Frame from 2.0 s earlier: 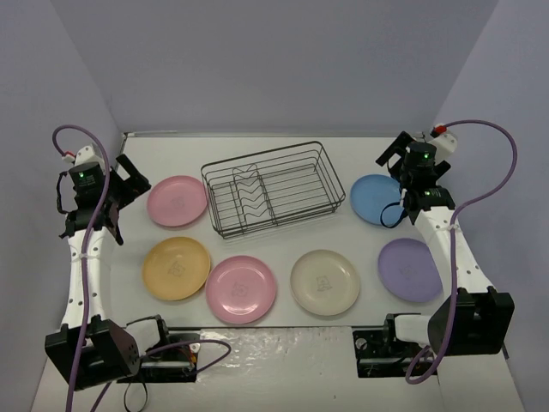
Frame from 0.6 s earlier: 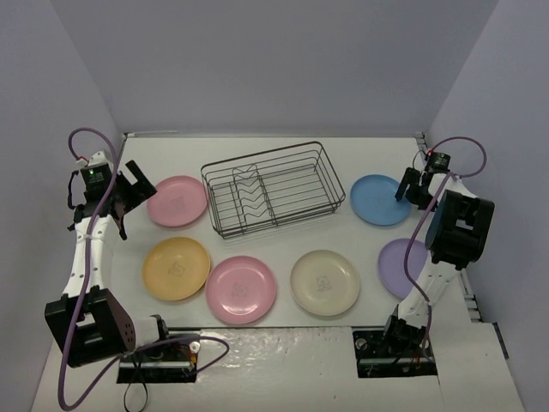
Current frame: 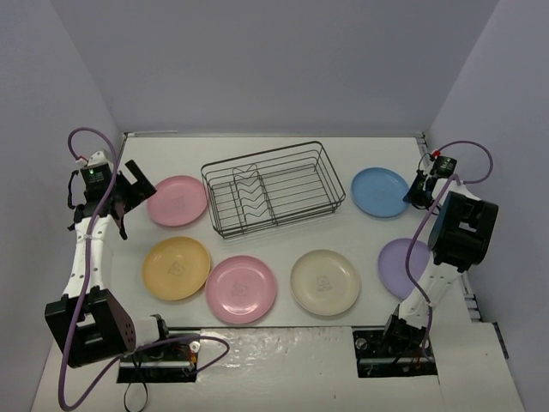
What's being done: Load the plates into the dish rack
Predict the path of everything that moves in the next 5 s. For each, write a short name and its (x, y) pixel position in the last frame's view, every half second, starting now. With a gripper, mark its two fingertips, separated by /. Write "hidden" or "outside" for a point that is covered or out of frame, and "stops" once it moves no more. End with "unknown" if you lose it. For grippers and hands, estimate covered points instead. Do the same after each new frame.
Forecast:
blue plate: (380, 192) (371, 137) (319, 116) (256, 135) (241, 152) (237, 150) (243, 163) stops
robot's left gripper: (126, 205)/(152, 187) (125, 204)/(151, 186) (125, 200)/(152, 183) (126, 199)/(153, 182) (124, 202)/(151, 184) (122, 202)/(150, 184) (120, 203)/(148, 186) (119, 204)/(147, 186) (119, 204)/(147, 187) (115, 212)/(141, 193) (139, 222)/(160, 206)
robot's right gripper: (405, 200)/(407, 201) (400, 132)/(403, 132) (334, 77)/(335, 76) (256, 117)/(256, 115) (237, 132)/(236, 130) (232, 132)/(232, 131) (236, 148)/(236, 146) (238, 150)/(237, 148) (236, 159)/(235, 134) (237, 145)/(249, 113) (310, 117)/(347, 115)

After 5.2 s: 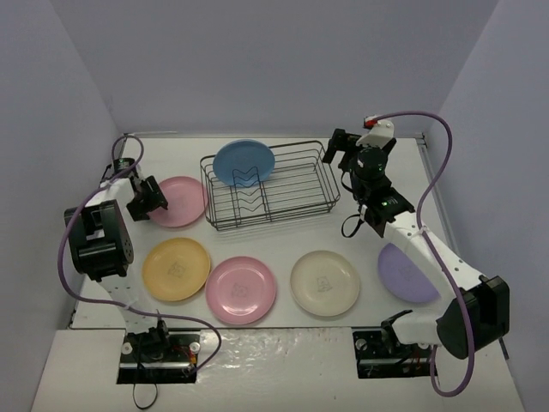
pink plate: (177, 201) (180, 196) (157, 175) (174, 137) (224, 126) (244, 146) (246, 153) (246, 158) (247, 164) (248, 166) (245, 169)
robot's left gripper: (150, 217)/(166, 208) (156, 208)/(158, 207) (137, 195)/(139, 194) (119, 105)/(122, 105) (206, 107)/(208, 109) (237, 134)/(238, 136) (242, 140)/(242, 141) (242, 148)/(242, 149) (244, 152)/(244, 153) (242, 153)/(242, 154) (237, 155)/(238, 157)
robot's right gripper: (330, 140)/(364, 145) (348, 147)/(382, 157) (351, 153)/(386, 162) (361, 157)/(398, 166) (361, 160)/(397, 168) (359, 164)/(396, 170) stops

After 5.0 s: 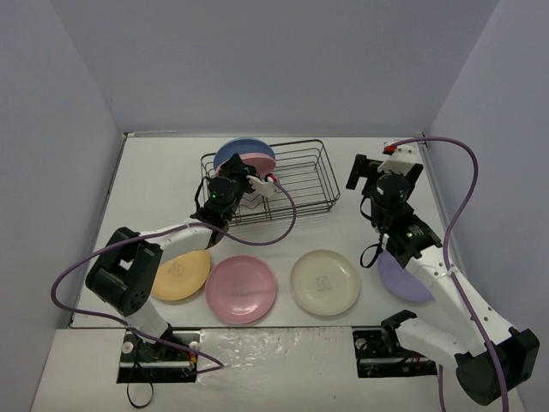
robot's left gripper: (237, 155)/(238, 157) (237, 156)/(240, 163) (227, 129)/(246, 157) (164, 123)/(205, 130) (119, 183)/(148, 166) (118, 183)/(144, 165) (115, 179)/(141, 160) (115, 172)/(140, 154) (116, 172)/(141, 154) (113, 166)/(139, 148) (114, 164)/(140, 146)
robot's right gripper: (357, 166)/(394, 172) (357, 166)/(394, 172) (354, 183)/(390, 190) (378, 207)/(409, 225) (429, 233)/(449, 261) (431, 254)/(445, 284) (432, 258)/(442, 289) (435, 263)/(442, 295) (434, 239)/(450, 268) (444, 261)/(462, 288) (435, 265)/(447, 289)

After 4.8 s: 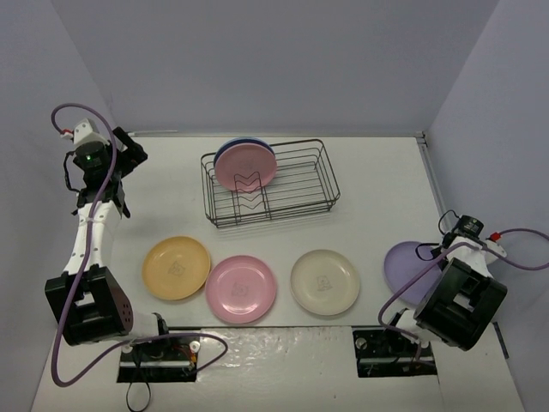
purple plate: (417, 274) (414, 248) (411, 206) (390, 163) (273, 161) (248, 160) (243, 158) (243, 166) (243, 171) (245, 174) (246, 174)
robot's left gripper: (114, 164)/(139, 146) (114, 164)/(140, 146) (107, 160)/(134, 142) (109, 181)/(137, 162) (115, 196)/(142, 177) (116, 200)/(142, 180) (115, 202)/(142, 182) stops
robot's right gripper: (442, 267)/(457, 293) (434, 267)/(439, 279) (439, 253)/(440, 255) (422, 173)/(424, 173) (293, 139)/(294, 138) (257, 144)/(258, 142) (246, 144)/(246, 142) (242, 151)/(242, 150) (242, 158)/(242, 156) (244, 164)/(247, 143) (241, 158)/(255, 128)

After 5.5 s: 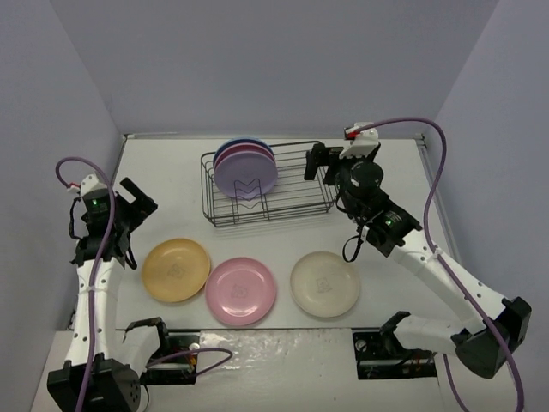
yellow plate: (176, 269) (176, 269) (176, 269) (176, 269) (172, 258) (152, 245) (175, 215) (217, 180) (237, 163) (239, 164) (241, 167)
robot's left gripper: (125, 220)/(150, 198) (129, 274)/(151, 246) (138, 302)/(157, 273) (146, 297)/(158, 277) (149, 287)/(151, 282) (136, 279)/(136, 277) (88, 208)/(89, 205) (207, 151)/(209, 152) (214, 143)/(215, 145) (228, 151)/(229, 153) (234, 156)/(235, 157)
robot's right gripper: (308, 151)/(345, 149) (346, 172)/(378, 182) (349, 173)/(379, 184) (352, 172)/(382, 183) (355, 172)/(384, 184) (359, 171)/(389, 183) (365, 173)/(396, 185) (372, 176)/(404, 189) stops

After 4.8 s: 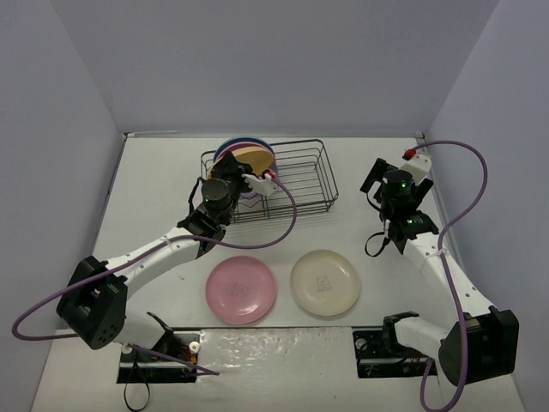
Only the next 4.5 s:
yellow plate: (240, 165) (243, 170) (244, 174) (246, 182) stops
cream plate: (325, 282) (325, 282) (325, 282) (325, 282) (325, 282) (325, 282) (325, 282) (319, 273) (312, 262) (321, 222)
robot's left gripper: (230, 152)/(231, 154) (238, 157)/(239, 158) (243, 161)/(243, 162) (246, 170)/(247, 173) (244, 157)/(251, 179) (212, 119)/(243, 147) (143, 162)/(176, 150) (130, 217)/(157, 195) (127, 221)/(154, 198) (125, 220)/(151, 198)
robot's right gripper: (373, 178)/(405, 191) (374, 178)/(405, 191) (374, 178)/(406, 191) (372, 178)/(404, 191) (370, 182)/(401, 194) (367, 202)/(398, 216) (344, 251)/(372, 264) (327, 265)/(350, 276) (337, 268)/(340, 270) (355, 227)/(356, 227)

